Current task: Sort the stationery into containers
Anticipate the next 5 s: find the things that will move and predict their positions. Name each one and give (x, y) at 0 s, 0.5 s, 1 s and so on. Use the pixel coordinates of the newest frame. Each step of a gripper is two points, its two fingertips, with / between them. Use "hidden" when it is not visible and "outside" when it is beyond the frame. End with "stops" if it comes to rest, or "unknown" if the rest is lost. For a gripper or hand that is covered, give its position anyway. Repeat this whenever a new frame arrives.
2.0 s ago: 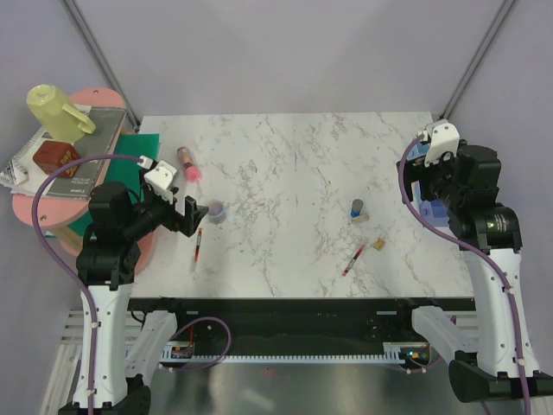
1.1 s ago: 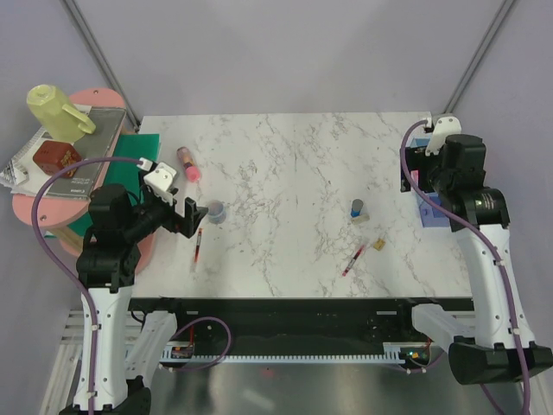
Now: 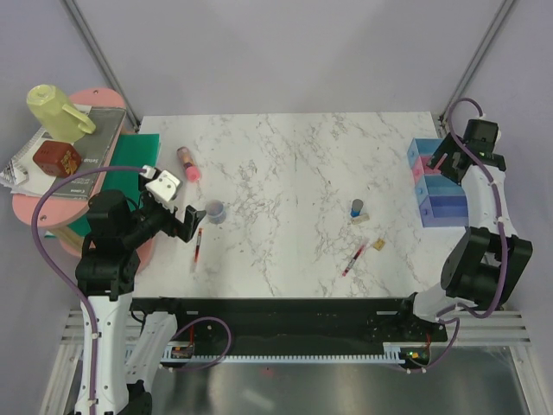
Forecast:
blue and pink four-compartment organizer: (440, 182) (440, 182) (440, 182) (440, 182) (440, 182) (432, 180) (417, 174) (389, 165) (360, 158) (322, 162) (299, 167)
robot's left gripper: (177, 189)/(204, 210) (178, 190)/(205, 212) (177, 191)/(204, 214) (177, 191)/(204, 215) (177, 192)/(204, 215) (177, 193)/(204, 216) (177, 194)/(203, 218) (174, 196)/(201, 220) (173, 201)/(201, 225) (174, 207)/(201, 231) (175, 210)/(201, 233)
robot's right gripper: (434, 167)/(459, 182) (442, 168)/(462, 186) (439, 172)/(456, 190) (440, 168)/(456, 183) (436, 165)/(451, 178) (427, 173)/(441, 184) (405, 163)/(423, 171) (377, 156)/(397, 156) (345, 154)/(364, 147) (304, 164)/(320, 153) (283, 173)/(298, 160)

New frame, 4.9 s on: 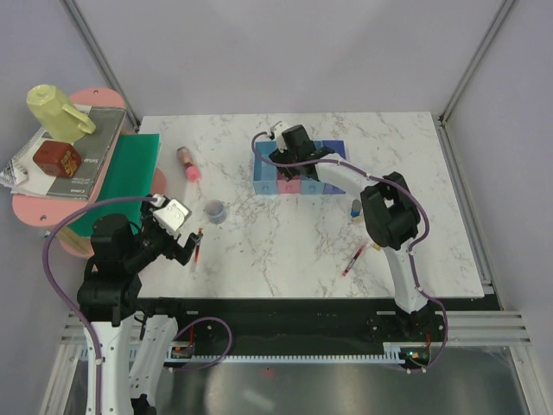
robot's left gripper: (174, 209)/(201, 233) (176, 210)/(202, 234) (176, 205)/(203, 223) (184, 192)/(209, 200) (190, 172)/(216, 177) (189, 170)/(215, 173) (181, 165)/(206, 163) (184, 176)/(207, 172) (189, 172)/(206, 170) (191, 171)/(204, 170) (195, 172)/(208, 174)
robot's right gripper: (286, 172)/(302, 159) (280, 174)/(296, 161) (286, 155)/(308, 140) (316, 158)/(341, 137) (328, 164)/(352, 141) (333, 161)/(357, 137) stops

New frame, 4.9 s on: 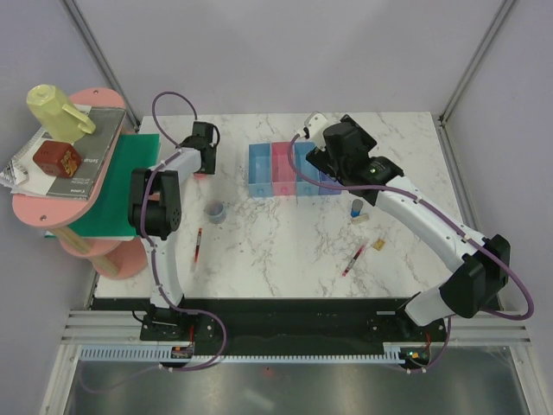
clear tube with pink cap: (197, 163) (203, 167) (207, 169) (207, 169) (207, 170) (205, 171) (208, 164) (222, 142) (241, 148) (258, 163) (263, 170)
robot's left gripper: (194, 171)/(207, 172) (201, 176)/(213, 180) (200, 176)/(221, 182) (202, 178)/(223, 179) (201, 179)/(218, 178) (202, 182)/(215, 181) (199, 181)/(211, 182) (204, 150)/(216, 156) (223, 156)/(232, 169) (240, 160)/(245, 178) (248, 160)/(250, 177)
robot's right gripper: (336, 160)/(360, 137) (333, 165)/(356, 142) (333, 165)/(356, 142) (332, 164)/(355, 141) (332, 165)/(355, 142) (332, 166)/(354, 143) (330, 159)/(354, 136) (313, 151)/(335, 126) (313, 145)/(329, 125) (307, 160)/(313, 143) (296, 178)/(300, 162)

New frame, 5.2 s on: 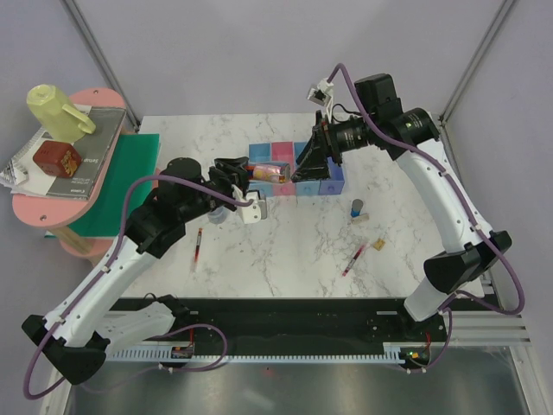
clear tube with pink cap: (265, 173) (268, 172) (268, 178) (268, 184) (268, 188) (267, 192) (270, 190) (278, 181) (297, 186) stops
robot's left gripper: (248, 160)/(251, 177) (251, 159)/(253, 176) (251, 150)/(254, 167) (251, 166)/(251, 181) (255, 169)/(253, 183) (255, 176)/(252, 189) (254, 170)/(251, 197) (247, 178)/(253, 210) (253, 173)/(261, 202) (269, 170)/(269, 196) (269, 166)/(266, 184)
robot's right gripper: (292, 178)/(296, 162) (280, 177)/(286, 161) (272, 175)/(278, 160) (263, 189)/(268, 174) (269, 210)/(274, 197) (268, 213)/(271, 205) (269, 211)/(274, 202) (284, 204)/(290, 190) (313, 216)/(319, 198) (310, 210)/(317, 189) (310, 206)/(316, 185)

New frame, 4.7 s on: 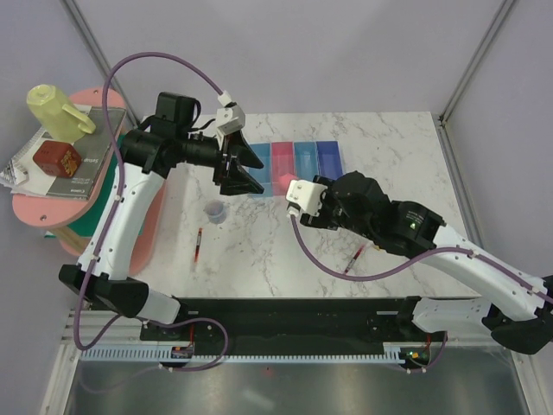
clear tube with pink cap: (299, 188) (294, 184) (289, 180) (285, 178) (282, 177) (280, 180) (278, 183) (273, 172) (266, 157) (266, 149) hidden
robot's left gripper: (264, 167)/(264, 190) (273, 160)/(270, 177) (274, 164)/(271, 180) (279, 176)/(275, 190) (278, 176)/(274, 189) (279, 181)/(276, 193) (281, 187)/(277, 200) (270, 180)/(269, 192) (254, 148)/(259, 160) (258, 140)/(262, 153) (282, 149)/(281, 162)
robot's right gripper: (314, 208)/(320, 187) (307, 204)/(314, 182) (306, 199)/(312, 178) (299, 193)/(306, 172) (297, 193)/(303, 172) (292, 194)/(298, 174) (289, 198)/(299, 164) (294, 204)/(304, 170) (319, 175)/(336, 144) (363, 147)/(393, 124) (374, 151)/(407, 130)

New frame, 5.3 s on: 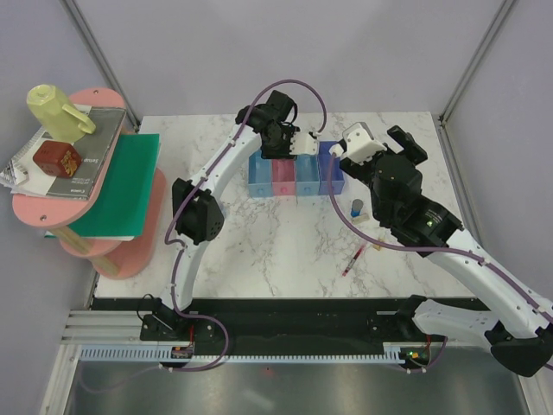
robot's left gripper: (277, 145)/(275, 158) (277, 151)/(274, 163) (277, 150)/(274, 162) (277, 140)/(272, 159) (279, 127)/(276, 148) (263, 126)/(264, 150) (229, 149)/(239, 176) (219, 173)/(229, 200) (219, 179)/(228, 205) stops
robot's right gripper: (374, 154)/(407, 133) (374, 161)/(406, 141) (374, 164)/(406, 144) (374, 168)/(406, 148) (374, 169)/(405, 149) (378, 177)/(406, 157) (356, 199)/(376, 179) (350, 211)/(364, 195) (351, 207)/(362, 196) stops

